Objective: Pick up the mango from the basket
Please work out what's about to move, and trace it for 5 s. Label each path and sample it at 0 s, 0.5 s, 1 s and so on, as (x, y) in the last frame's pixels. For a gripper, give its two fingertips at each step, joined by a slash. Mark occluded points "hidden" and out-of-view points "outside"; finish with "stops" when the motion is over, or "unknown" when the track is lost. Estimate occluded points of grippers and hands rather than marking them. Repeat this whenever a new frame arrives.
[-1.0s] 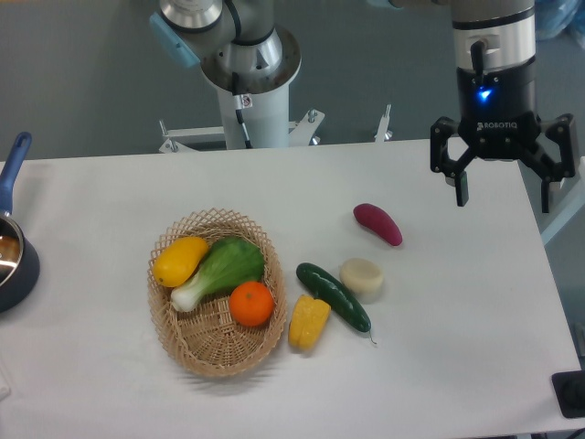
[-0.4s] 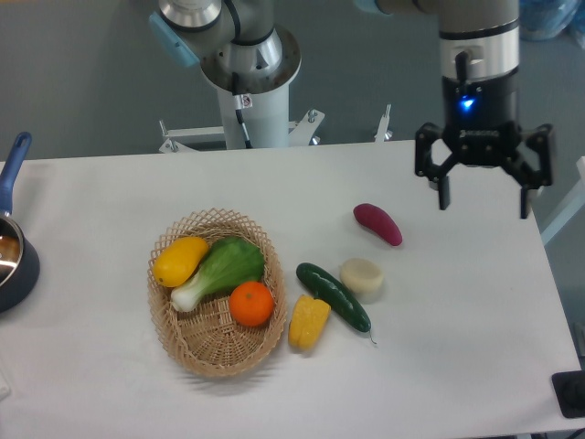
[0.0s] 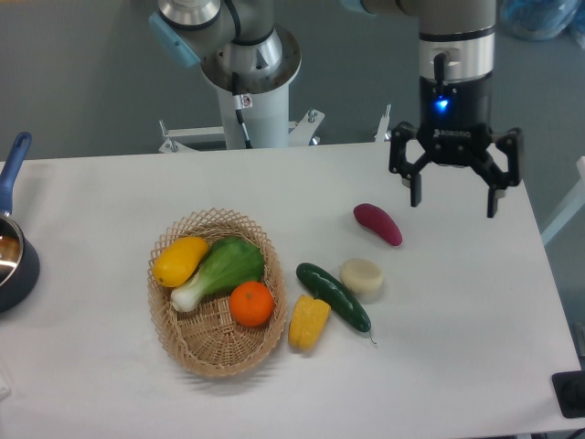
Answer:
yellow mango: (180, 261) (180, 261) (180, 261) (180, 261) (180, 261) (180, 261) (180, 261) (180, 261) (178, 264) (176, 272) (199, 289)
gripper: (503, 207)/(431, 199) (415, 194)/(352, 188) (311, 212)/(251, 206) (249, 215)/(193, 208) (223, 238)/(170, 229) (210, 261)/(161, 247) (209, 273)/(162, 257) (206, 277)/(160, 262) (193, 277)/(173, 271) (191, 283)/(175, 277) (207, 296)/(190, 291)

